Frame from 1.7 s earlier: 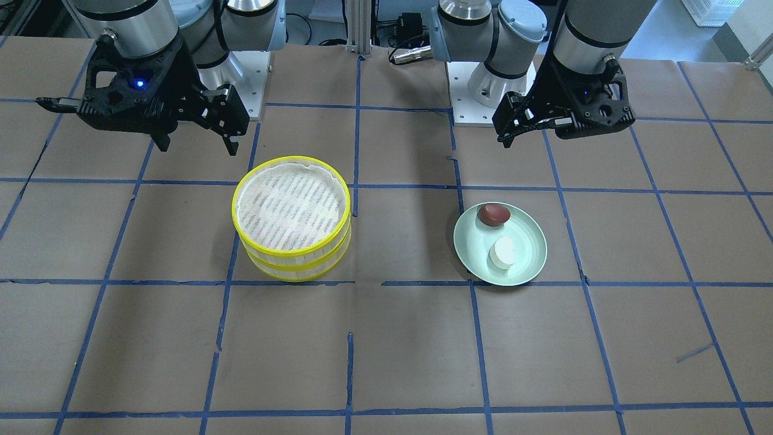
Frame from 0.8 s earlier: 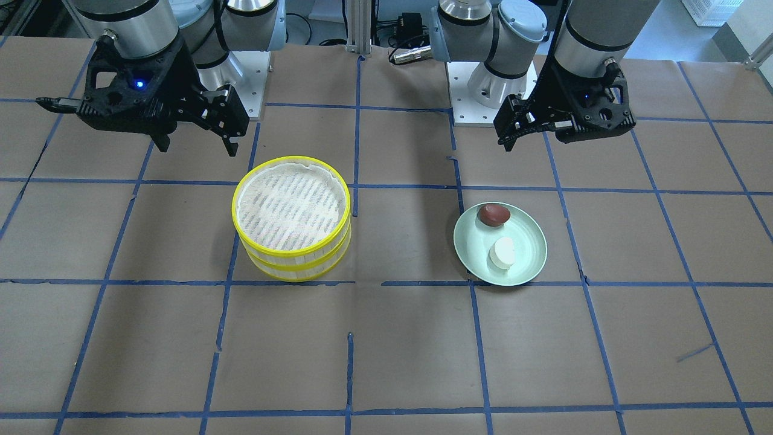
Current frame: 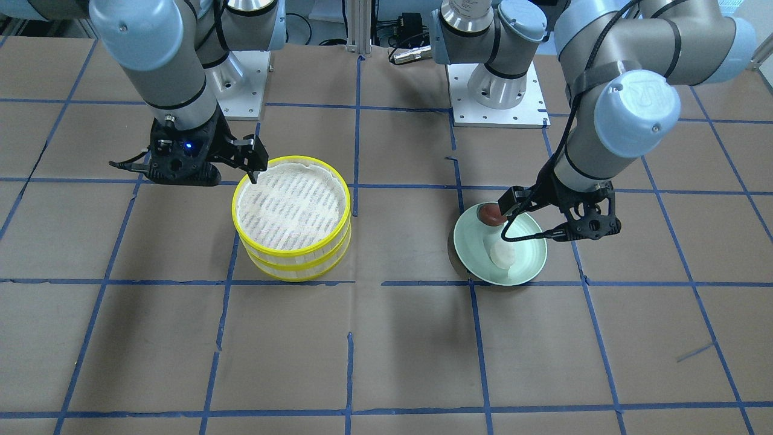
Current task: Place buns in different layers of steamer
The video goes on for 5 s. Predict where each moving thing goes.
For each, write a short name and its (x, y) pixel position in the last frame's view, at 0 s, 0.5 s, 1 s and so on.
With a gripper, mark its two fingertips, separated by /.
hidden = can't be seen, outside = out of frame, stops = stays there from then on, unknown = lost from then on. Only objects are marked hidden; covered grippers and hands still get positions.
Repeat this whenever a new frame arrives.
yellow-rimmed steamer layer: (292, 214) (292, 214) (292, 214) (292, 216) (291, 220) (271, 222) (237, 223) (206, 223) (178, 222) (150, 221) (154, 222)
white bun: (502, 253) (502, 253) (502, 253) (508, 250) (515, 246) (496, 243) (458, 242) (414, 244) (367, 247) (320, 250) (317, 250)
robot's left gripper: (558, 208)/(510, 216) (534, 248)/(492, 255) (524, 248)/(486, 254) (509, 251)/(499, 253) (518, 249)/(515, 250) (496, 240)/(492, 240) (435, 232)/(431, 233) (348, 236)/(344, 237) (306, 238)/(298, 240) (339, 238)/(298, 244) (357, 242)/(312, 248)
robot's right gripper: (253, 179)/(201, 177) (255, 213)/(211, 213) (252, 216)/(214, 216) (247, 216)/(220, 216) (235, 217)/(231, 217) (229, 214)/(225, 214) (156, 215)/(151, 215) (91, 211)/(86, 210) stops

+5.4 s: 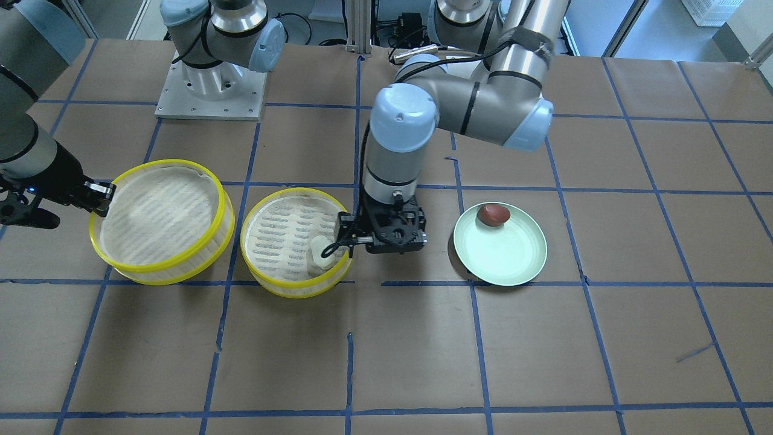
yellow-rimmed steamer layer: (162, 222) (215, 224) (268, 226) (295, 228) stops
brown bun: (493, 214) (493, 214) (493, 214) (494, 215) (495, 216) (495, 216) (495, 216) (467, 214) (423, 209) (379, 205) (331, 226)
robot's left gripper: (398, 251)/(351, 255) (510, 227)/(465, 228) (516, 202)/(477, 206) (516, 204)/(481, 207) (513, 215)/(480, 218) (506, 218)/(486, 220) (502, 219)/(496, 220) (481, 210)/(476, 210) (441, 203)/(437, 204) (372, 205)/(368, 206) (310, 218)/(306, 219)
robot's right gripper: (106, 212)/(101, 211) (188, 217)/(184, 217) (234, 218)/(230, 218) (236, 222)/(232, 222) (237, 226)/(232, 226) (238, 224)/(234, 224) (236, 223)/(232, 223) (237, 224)/(215, 224) (234, 203)/(179, 202) (225, 152)/(162, 152) (226, 145)/(163, 145)

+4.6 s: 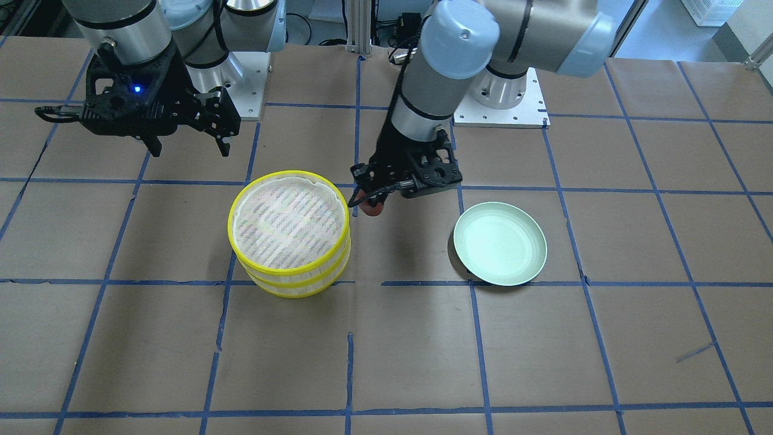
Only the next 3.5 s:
brown bun: (372, 204) (324, 230) (279, 254) stops
robot's left gripper: (359, 207)/(354, 208) (307, 218)/(302, 220) (316, 214)/(286, 223) (389, 232)/(339, 233) (510, 195)/(459, 193) (555, 148)/(501, 147) (550, 136)/(496, 135) (549, 135)/(495, 133)

